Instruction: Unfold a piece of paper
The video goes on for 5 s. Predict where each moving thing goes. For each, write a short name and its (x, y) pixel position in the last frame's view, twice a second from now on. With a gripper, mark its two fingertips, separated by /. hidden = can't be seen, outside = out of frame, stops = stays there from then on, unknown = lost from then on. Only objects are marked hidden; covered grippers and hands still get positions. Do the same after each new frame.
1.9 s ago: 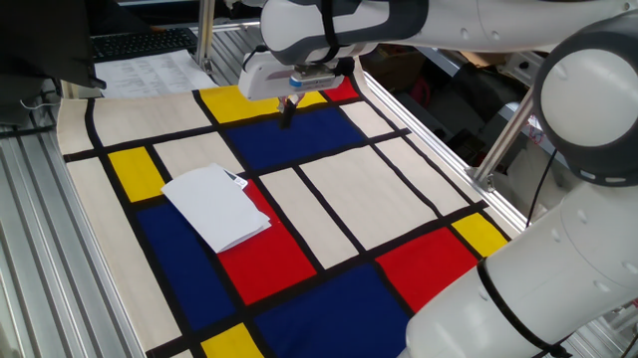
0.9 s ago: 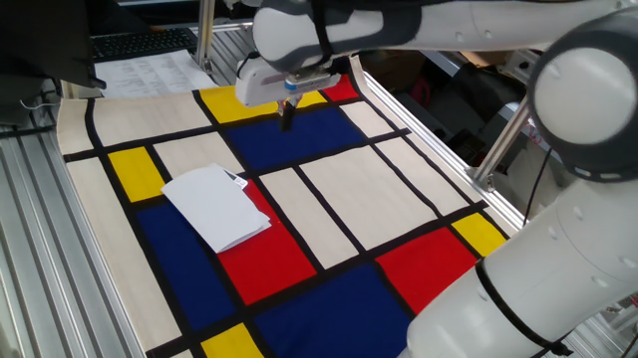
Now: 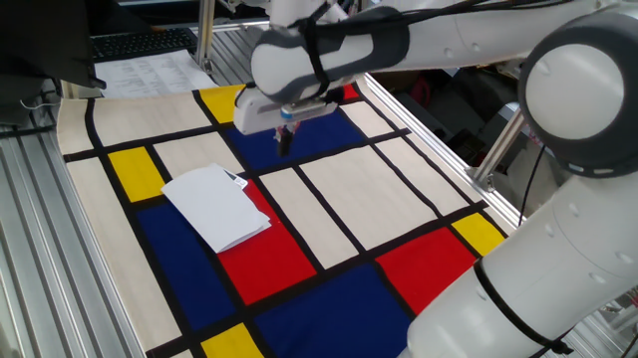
gripper: (282, 153)/(282, 153) (280, 165)/(280, 165) (281, 172)/(281, 172) (280, 172)/(280, 172) (281, 173)/(281, 173) (276, 179)/(276, 179) (275, 192)/(275, 192) (270, 205)/(270, 205) (270, 205)/(270, 205) (270, 205)/(270, 205) (283, 203)/(251, 207)

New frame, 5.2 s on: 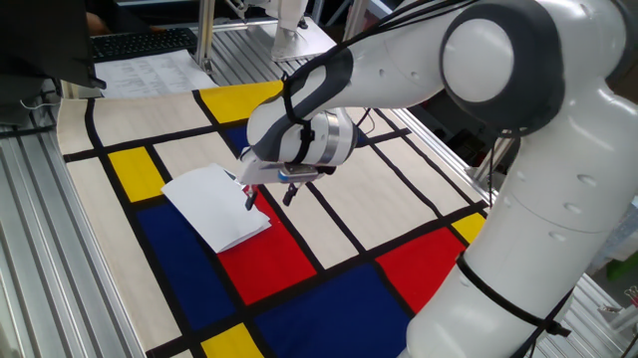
gripper: (283, 205)/(250, 209) (279, 213)/(248, 217) (275, 214)/(243, 218) (273, 217)/(241, 222) (271, 218)/(239, 222) (267, 220)/(235, 224) (267, 221)/(234, 225) (263, 222)/(230, 225) (263, 222)/(229, 224) (266, 219)/(231, 220) (268, 218)/(234, 218)

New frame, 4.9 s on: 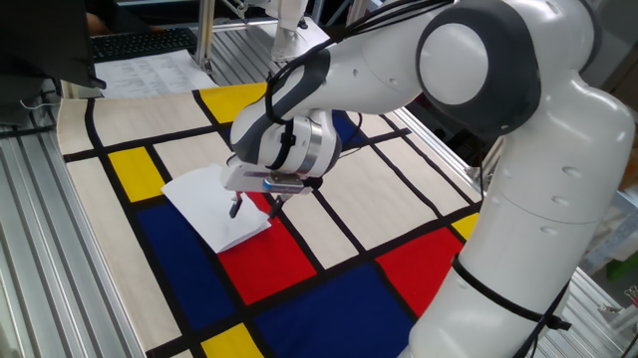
gripper: (268, 217)/(234, 217) (268, 221)/(235, 221) (269, 221)/(236, 222) (264, 223)/(231, 222) (262, 223)/(229, 223) (261, 224)/(228, 223) (261, 223)/(228, 221) (263, 221)/(229, 221) (265, 219)/(230, 219) (261, 221)/(226, 219) (255, 221)/(219, 216)

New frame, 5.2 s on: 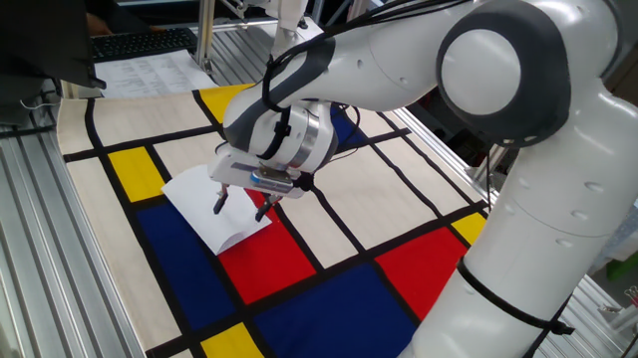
gripper: (254, 219)/(218, 214) (247, 220)/(209, 212) (235, 216)/(195, 206) (229, 214)/(189, 204) (223, 209)/(182, 199) (215, 204)/(174, 194) (207, 209)/(165, 199) (207, 221)/(164, 213) (207, 227)/(164, 217) stops

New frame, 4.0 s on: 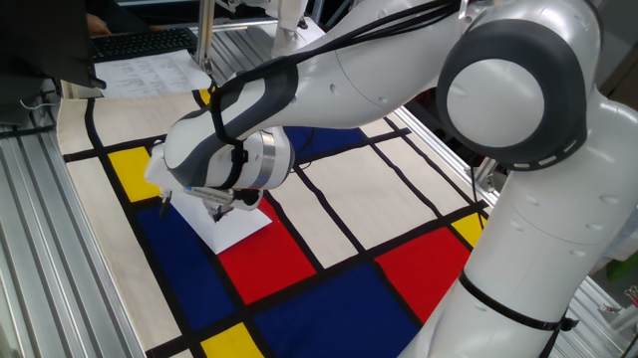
gripper: (207, 227)/(164, 217) (206, 228)/(164, 217) (207, 228)/(164, 218) (207, 228)/(164, 218) (207, 228)/(164, 218) (193, 225)/(179, 222) (185, 225)/(185, 225) stops

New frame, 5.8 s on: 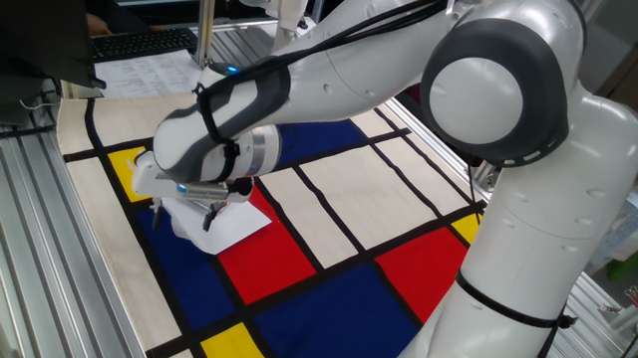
white sheet of paper: (201, 209) (191, 211) (185, 217) (180, 225) (176, 229) stops
gripper: (202, 229)/(158, 228) (192, 235)/(147, 228) (189, 227)/(146, 215) (191, 223)/(147, 212) (196, 222)/(151, 219) (199, 222)/(154, 228) (199, 222)/(154, 228) (199, 222)/(154, 228) (185, 227)/(168, 229) (183, 239)/(183, 239) (185, 242)/(185, 242)

